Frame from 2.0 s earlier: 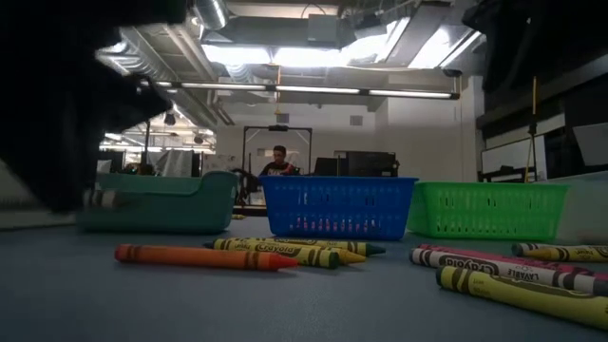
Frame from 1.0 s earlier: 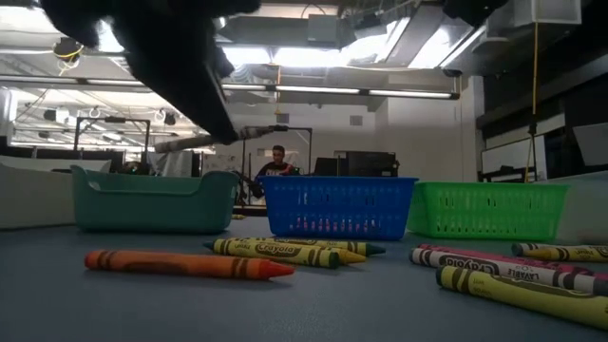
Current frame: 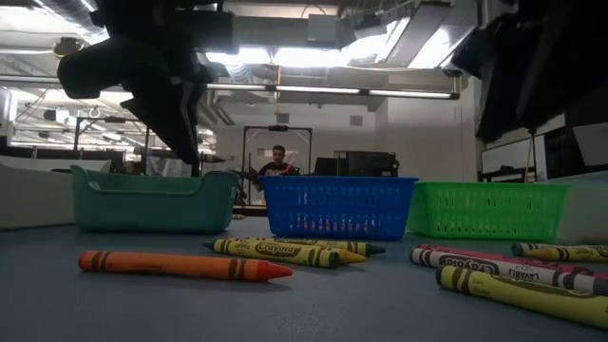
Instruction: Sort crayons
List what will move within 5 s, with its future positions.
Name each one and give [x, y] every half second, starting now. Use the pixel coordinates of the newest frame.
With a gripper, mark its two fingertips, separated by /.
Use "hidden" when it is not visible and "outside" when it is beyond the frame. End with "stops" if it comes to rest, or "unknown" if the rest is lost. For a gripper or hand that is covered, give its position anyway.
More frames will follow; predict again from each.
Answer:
green crayon: [530, 295] [530, 295] [530, 295] [530, 295] [530, 295] [530, 295] [530, 295] [526, 286] [525, 284] [529, 219] [531, 119]
robot's left gripper: [195, 160]/[193, 161] [197, 159]/[192, 163] [197, 160]/[192, 163] [204, 158]/[200, 161] [204, 158]/[200, 160] [204, 158]/[200, 160] [204, 158]/[200, 160] [204, 158]/[200, 160] [205, 158]/[201, 160] [205, 158]/[201, 160] [218, 153]/[215, 154]
robot's right gripper: [512, 118]/[478, 133] [454, 44]/[432, 84] [475, 17]/[458, 76] [476, 43]/[463, 101] [475, 155]/[472, 188] [456, 254]/[456, 266] [453, 264]/[454, 270] [454, 270]/[455, 271] [456, 270]/[456, 271] [469, 220]/[468, 223] [511, 59]/[507, 64]

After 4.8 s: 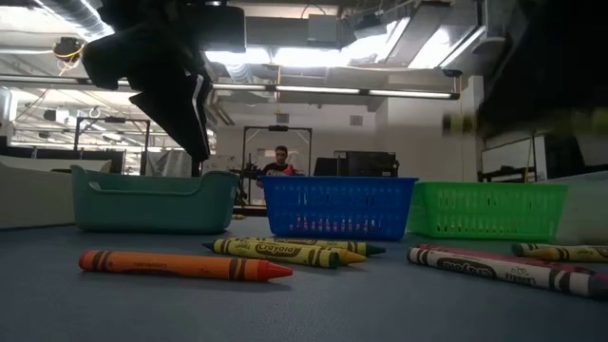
green crayon: [534, 123] [526, 114] [519, 106] [508, 113] [504, 130] [502, 141] hidden hidden hidden hidden hidden
robot's left gripper: [208, 156]/[205, 159] [223, 151]/[221, 152] [283, 128]/[288, 124] [296, 145]/[300, 144] [299, 146]/[302, 145] [296, 136]/[299, 135] [277, 146]/[280, 145] [245, 172]/[246, 172] [234, 199]/[234, 199] [232, 202]/[233, 203] [233, 208]/[230, 210]
robot's right gripper: [473, 100]/[471, 106] [517, 34]/[514, 36] [484, 60]/[482, 59] [471, 118]/[469, 117] [467, 144]/[465, 144] [465, 144]/[457, 140] [461, 143]/[453, 137] [456, 140]/[448, 134] stops

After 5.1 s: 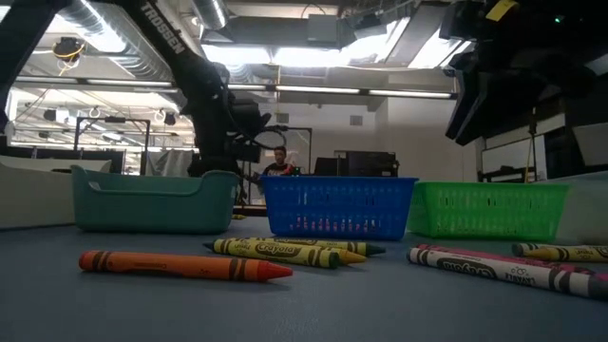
crayon with yellowish wrapper: [228, 217] [226, 217] hidden hidden [194, 117] [125, 78] hidden hidden hidden hidden hidden
robot's left gripper: [232, 214]/[229, 215] [230, 219]/[228, 219] [230, 219]/[230, 219] [243, 190]/[243, 190] [223, 108]/[223, 108] [121, 88]/[122, 88] [49, 79]/[50, 79] [56, 83]/[61, 80] [84, 85]/[91, 82] [87, 85]/[94, 81] [96, 86]/[103, 82]
robot's right gripper: [455, 139]/[447, 134] [455, 139]/[447, 134] [455, 139]/[447, 134] [455, 139]/[447, 134] [451, 137]/[444, 132] [448, 135]/[441, 130] [448, 135]/[441, 130] [445, 133]/[438, 128] [420, 127]/[413, 122] [373, 131]/[368, 131] [362, 175]/[359, 174]

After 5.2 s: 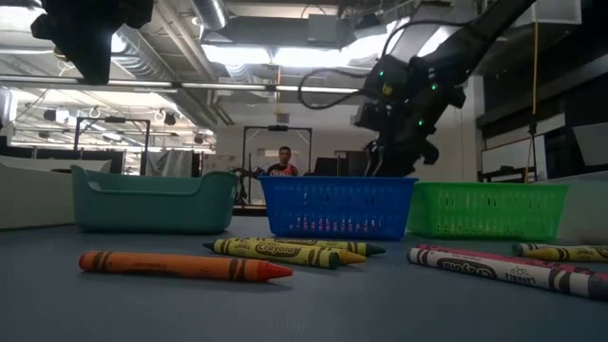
green crayon: hidden hidden hidden hidden hidden [363, 175] [389, 148] [441, 149] [451, 148] hidden hidden
robot's left gripper: [96, 86]/[103, 82] [98, 86]/[105, 82] [99, 85]/[106, 82] [123, 83]/[130, 79] [161, 71]/[168, 65] [161, 71]/[168, 65] [162, 71]/[168, 65] [162, 71]/[168, 65] [169, 63]/[175, 55] [148, 38]/[150, 23] [40, 93]/[31, 75]
robot's right gripper: [363, 193]/[359, 192] [363, 224]/[357, 222] [363, 226]/[359, 225] [362, 226]/[361, 226] [363, 221]/[362, 221] [369, 179]/[369, 179] [405, 135]/[404, 136] [466, 133]/[464, 133] [472, 130]/[470, 130] [473, 130]/[470, 130] [463, 132]/[454, 134]

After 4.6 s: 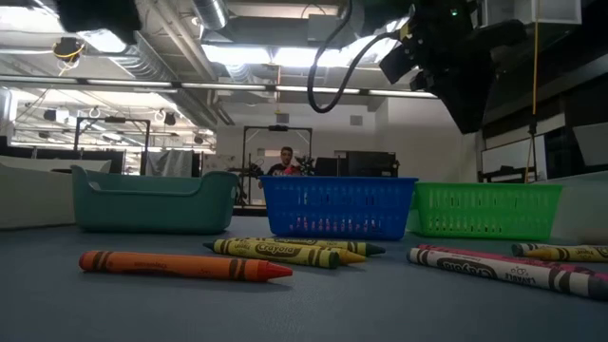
green crayon: hidden hidden hidden hidden hidden hidden hidden hidden hidden [16, 192] [186, 121]
robot's left gripper: [133, 45]/[134, 30] [27, 113]/[17, 98] [14, 183]/[2, 180] outside outside outside outside outside outside [26, 198]/[25, 197] [277, 108]/[278, 106]
robot's right gripper: [474, 130]/[468, 131] [460, 133]/[451, 134] [456, 133]/[447, 135] [456, 133]/[447, 135] [456, 133]/[447, 135] [456, 133]/[447, 135] [470, 128]/[460, 130] [460, 69]/[452, 75] [464, 46]/[456, 54] [429, 59]/[421, 71] [412, 94]/[405, 104]

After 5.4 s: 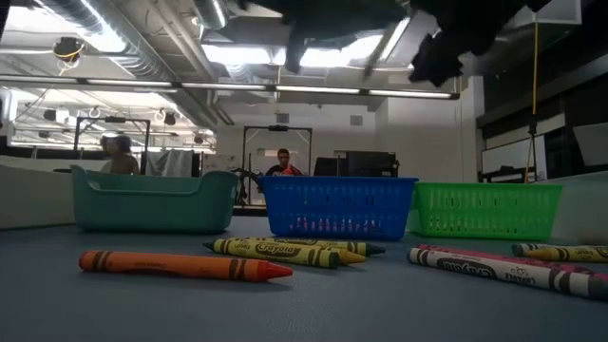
green crayon: [380, 46] [406, 87] [419, 124] hidden hidden hidden hidden hidden hidden hidden hidden
robot's left gripper: [398, 22]/[399, 20] [409, 64]/[410, 63] [414, 109]/[416, 107] [453, 109]/[456, 107] [449, 111]/[459, 105] [416, 97]/[425, 92] [345, 131]/[353, 129] [300, 175]/[308, 174] [295, 198]/[304, 197] [291, 221]/[300, 221] [291, 222]/[295, 222]
robot's right gripper: [420, 58]/[410, 72] outside outside outside outside [440, 5]/[428, 22] [444, 10]/[432, 27] stops

